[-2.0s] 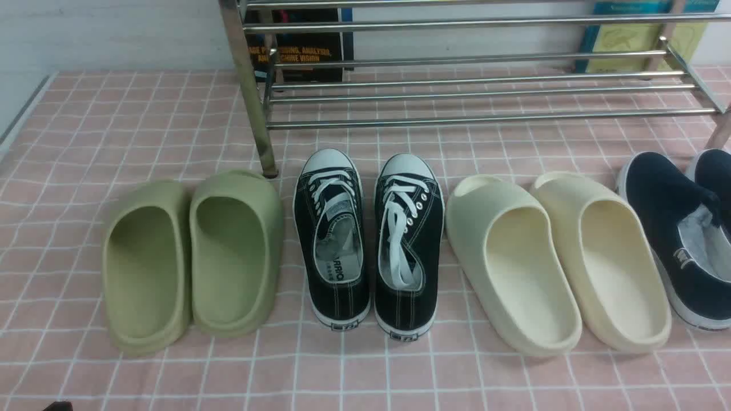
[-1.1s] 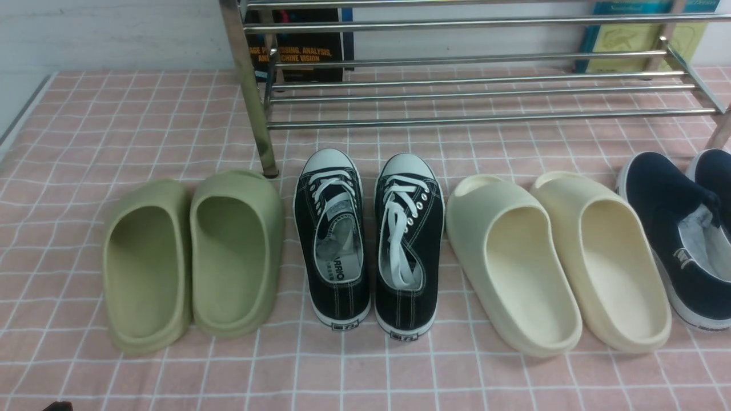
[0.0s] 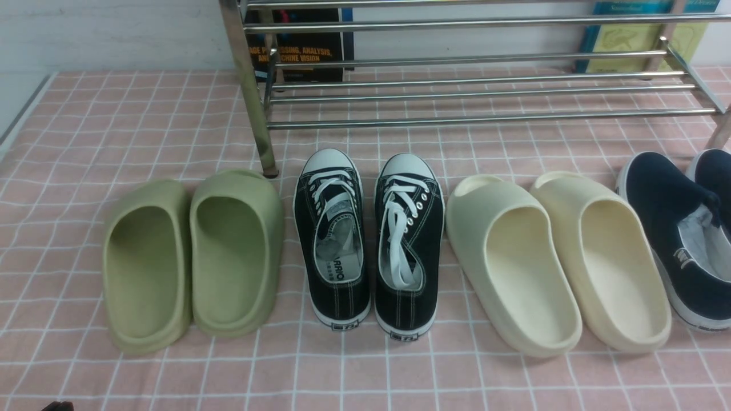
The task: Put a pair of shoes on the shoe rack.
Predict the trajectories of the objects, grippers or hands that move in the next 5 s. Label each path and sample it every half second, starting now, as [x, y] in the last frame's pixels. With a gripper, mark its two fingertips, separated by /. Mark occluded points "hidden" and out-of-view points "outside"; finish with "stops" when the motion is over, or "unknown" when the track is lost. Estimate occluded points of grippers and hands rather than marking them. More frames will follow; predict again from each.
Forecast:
navy canvas shoe: [683, 237] [683, 237] [683, 237] [683, 237] [685, 237] [691, 219] [665, 145] [616, 94] [605, 87] stops
robot's right gripper: outside outside outside [712, 214]/outside [671, 268]/[687, 265] [711, 243]/[716, 242] [673, 166]/[677, 164] [608, 108]/[611, 107] [582, 103]/[585, 102] [583, 107]/[587, 105] [586, 89]/[619, 74]

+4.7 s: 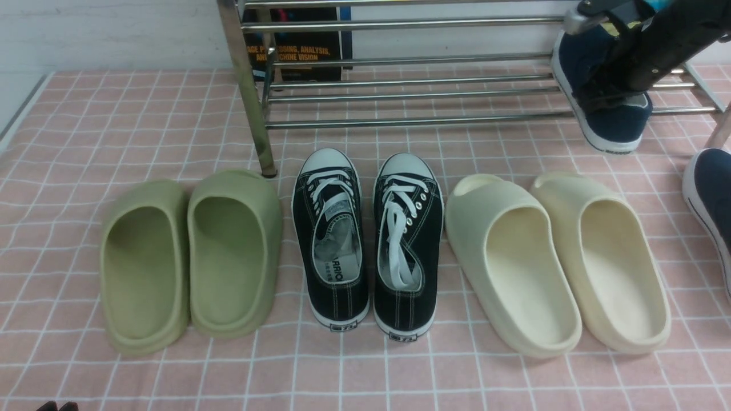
navy canvas shoe: [717, 212] [717, 212] [717, 212] [714, 184] [710, 149] [704, 122] [693, 107] [683, 91] [673, 80] stops
robot's right gripper: [581, 106]/[595, 99] [603, 70]/[640, 56] outside [722, 260]/outside outside [719, 144]/[722, 144] [675, 118]/[678, 118] [661, 108]/[664, 107] [646, 96]/[676, 91] [678, 57]/[706, 52] outside

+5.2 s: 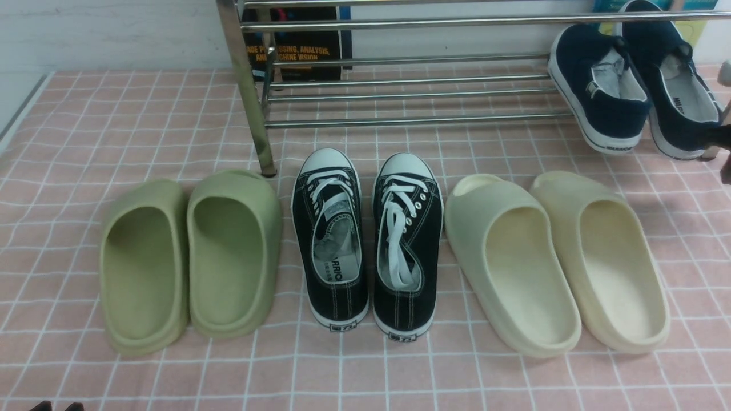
navy canvas shoe: [670, 80] [673, 75] [671, 75] [670, 75] [670, 75] [672, 76] [676, 78] [678, 83] [682, 85] [698, 74] [694, 105]
robot's right gripper: [728, 172]/[728, 172] [673, 139]/[674, 139] [693, 132]/[694, 132] [645, 69]/[660, 64] [653, 91]/[659, 88] [655, 85]/[661, 82] [660, 70]/[689, 58] [668, 100]/[672, 99] [709, 97]/[713, 95] [715, 58]/[723, 55] [693, 95]/[707, 91]

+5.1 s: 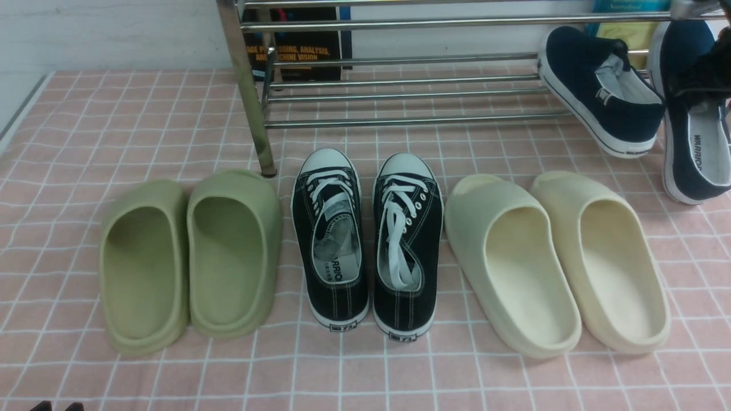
navy canvas shoe: [693, 111] [693, 111] [693, 109] [691, 102] [686, 94] [686, 94] [677, 89] [655, 79] [645, 78] stops
robot's right gripper: [690, 95]/[709, 90] [728, 168]/outside [722, 208]/[724, 208] outside outside [698, 59]/[724, 59] [663, 87]/[671, 87] [633, 70]/[636, 69] [628, 73]/[633, 72] [639, 33]/[664, 27] outside

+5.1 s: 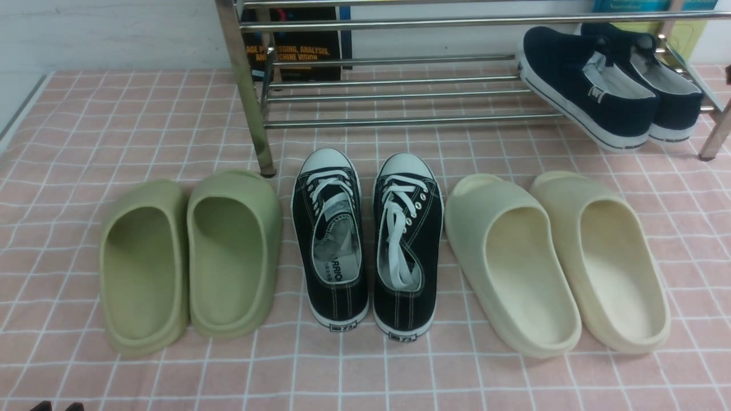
navy canvas shoe: [588, 88] [584, 87] [573, 87] stops
robot's right gripper: outside [689, 112]/[689, 112] [677, 114]/[678, 114] outside outside outside outside outside outside outside outside

